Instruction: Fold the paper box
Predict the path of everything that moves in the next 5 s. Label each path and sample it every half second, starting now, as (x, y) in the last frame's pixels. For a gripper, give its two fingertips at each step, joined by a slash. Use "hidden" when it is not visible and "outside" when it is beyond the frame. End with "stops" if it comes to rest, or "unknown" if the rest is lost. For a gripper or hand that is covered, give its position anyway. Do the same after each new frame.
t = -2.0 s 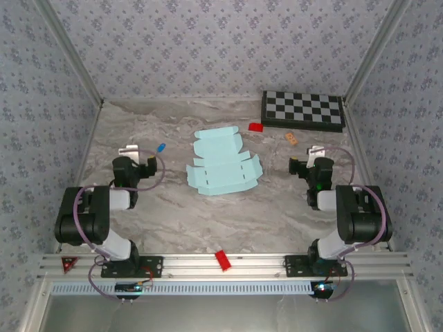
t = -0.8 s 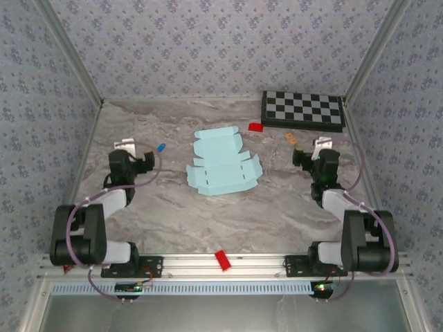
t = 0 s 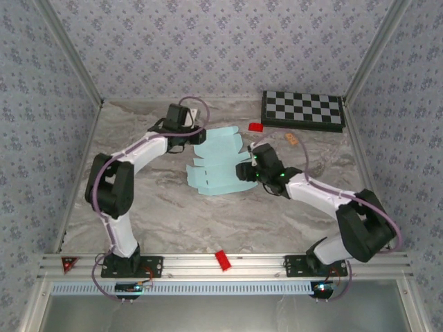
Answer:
light blue paper box: (223, 163) (223, 163) (221, 166) (218, 176) (216, 182) (213, 184) (214, 186) stops
robot's left gripper: (197, 135)/(203, 135) (209, 144)/(209, 144) (206, 154)/(206, 154) (201, 183)/(201, 183) (206, 193)/(206, 193) (195, 174)/(195, 174) (194, 189)/(194, 189) (200, 200)/(200, 200) (206, 171)/(208, 171) (196, 156)/(203, 155) (193, 153)/(202, 152)
robot's right gripper: (240, 168)/(253, 166) (235, 181)/(237, 181) (237, 183)/(238, 183) (245, 177)/(245, 177) (236, 167)/(236, 167) (240, 181)/(240, 181) (238, 179)/(238, 179) (229, 168)/(229, 168) (229, 160)/(229, 160) (232, 176)/(232, 176) (232, 178)/(232, 178)

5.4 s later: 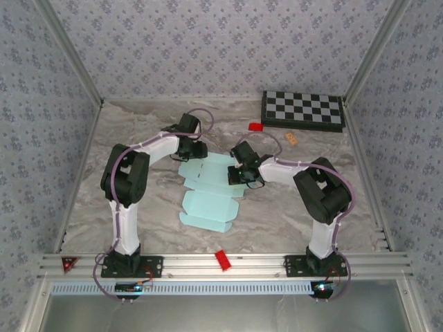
robot's left gripper: (193, 155)/(203, 154) (191, 153)/(203, 152) (198, 150)/(206, 150) (207, 148)/(213, 148) (212, 151)/(218, 151) (210, 150)/(217, 150) (186, 150)/(197, 150) (181, 174)/(194, 172) (188, 175)/(198, 174) (192, 174)/(199, 173) (198, 173)/(204, 172)

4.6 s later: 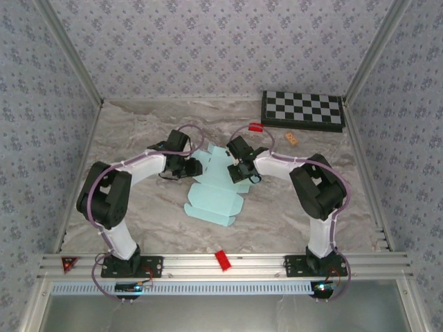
robot's left gripper: (192, 173)/(199, 172) (200, 172)/(206, 171) (188, 170)/(200, 169) (191, 175)/(201, 175) (197, 174)/(203, 174) (205, 175)/(211, 174) (202, 170)/(209, 170) (202, 175)/(202, 175) (213, 183)/(213, 183) stops
robot's right gripper: (238, 174)/(238, 174) (238, 174)/(238, 174) (238, 174)/(238, 174) (238, 174)/(238, 174) (238, 173)/(238, 173) (238, 173)/(238, 173) (238, 173)/(238, 173) (236, 164)/(239, 163) (242, 144)/(250, 143) (237, 144)/(248, 141) (235, 147)/(245, 143)

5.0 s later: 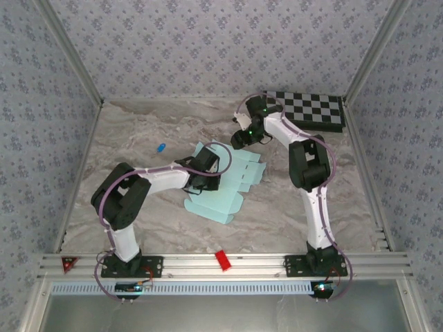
light blue paper box: (222, 180) (222, 180) (222, 180) (222, 177) (222, 173) stops
robot's left gripper: (214, 185)/(214, 185) (214, 185)/(214, 185) (214, 185)/(214, 185) (214, 185)/(214, 185) (199, 187)/(207, 187) (198, 192)/(200, 192) (201, 192)/(201, 192) (203, 190)/(203, 190) (204, 189)/(204, 189) (205, 189)/(205, 189) (198, 187)/(203, 185)
robot's right gripper: (235, 147)/(245, 143) (234, 151)/(242, 148) (236, 153)/(240, 151) (240, 153)/(240, 152) (240, 143)/(240, 143) (236, 141)/(236, 141) (231, 141)/(231, 141) (228, 145)/(228, 145) (224, 149)/(224, 149) stops

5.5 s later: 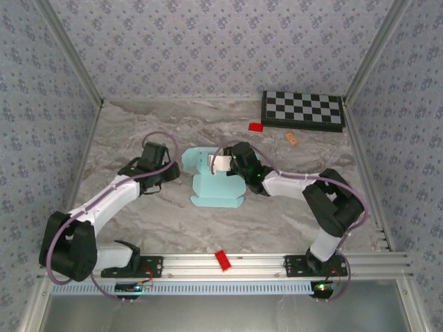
robot's left gripper: (163, 173)/(174, 169) (157, 169)/(172, 165) (164, 164)/(178, 161) (171, 164)/(184, 162) (182, 161)/(192, 161) (187, 160)/(196, 162) (183, 159)/(192, 160) (185, 158)/(194, 160) (190, 158)/(198, 159) (196, 162)/(203, 163) (194, 161)/(202, 162)

